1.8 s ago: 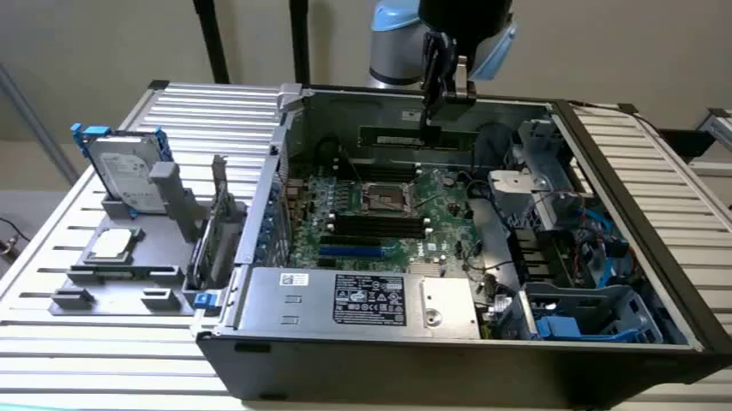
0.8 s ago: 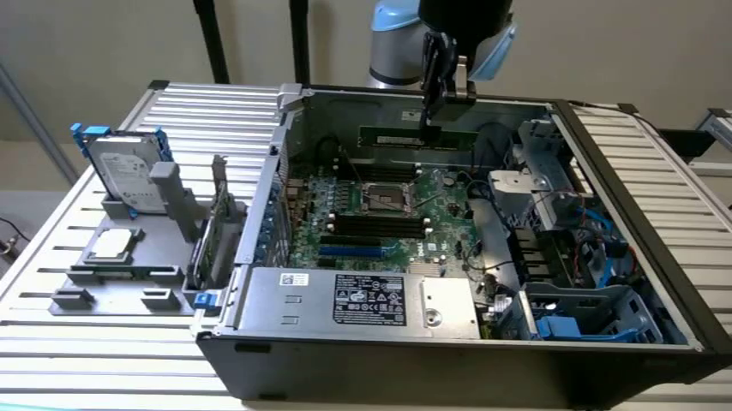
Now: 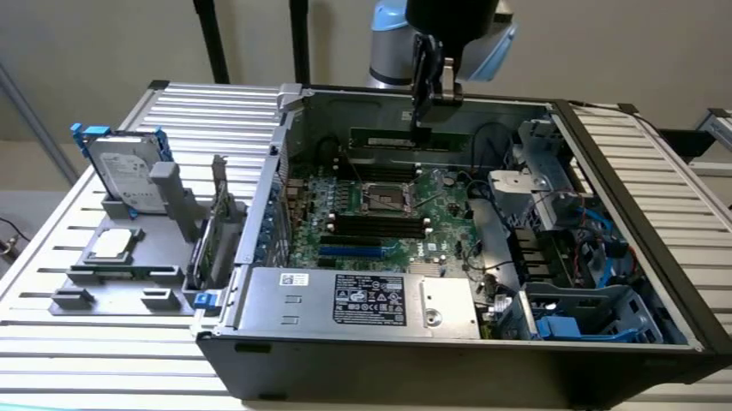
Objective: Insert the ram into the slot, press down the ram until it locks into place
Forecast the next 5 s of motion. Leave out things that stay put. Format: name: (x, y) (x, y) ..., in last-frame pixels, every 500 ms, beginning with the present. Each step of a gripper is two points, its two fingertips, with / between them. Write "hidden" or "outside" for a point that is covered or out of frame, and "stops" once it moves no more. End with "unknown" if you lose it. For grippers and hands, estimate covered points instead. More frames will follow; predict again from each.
green RAM stick: (409, 140) (404, 146) (401, 152) (400, 158) (399, 163) (397, 169) (396, 174) (394, 178) (392, 183) (391, 188) (390, 193)
gripper: (422, 126)/(422, 127) (416, 131)/(416, 132) (414, 137)/(414, 138) (413, 143)/(413, 144) (411, 148)/(412, 150) (410, 154)/(410, 155) (408, 159)/(408, 161) (405, 164)/(405, 165) (402, 169)/(403, 170) (401, 174)/(401, 175) (400, 178)/(400, 180)

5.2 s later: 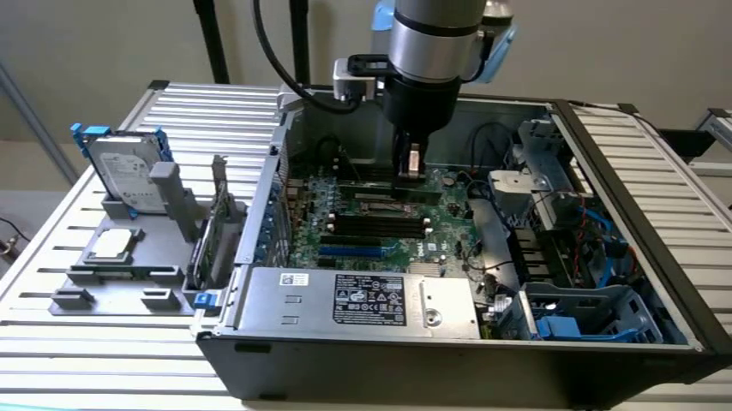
green RAM stick: (389, 195) (389, 201) (387, 205) (385, 210) (383, 214) (382, 216) stops
gripper: (400, 180)/(400, 182) (399, 185)/(399, 187) (397, 190)/(397, 191) (395, 194)/(395, 196) (392, 199)/(392, 200) (390, 200)/(390, 201) stops

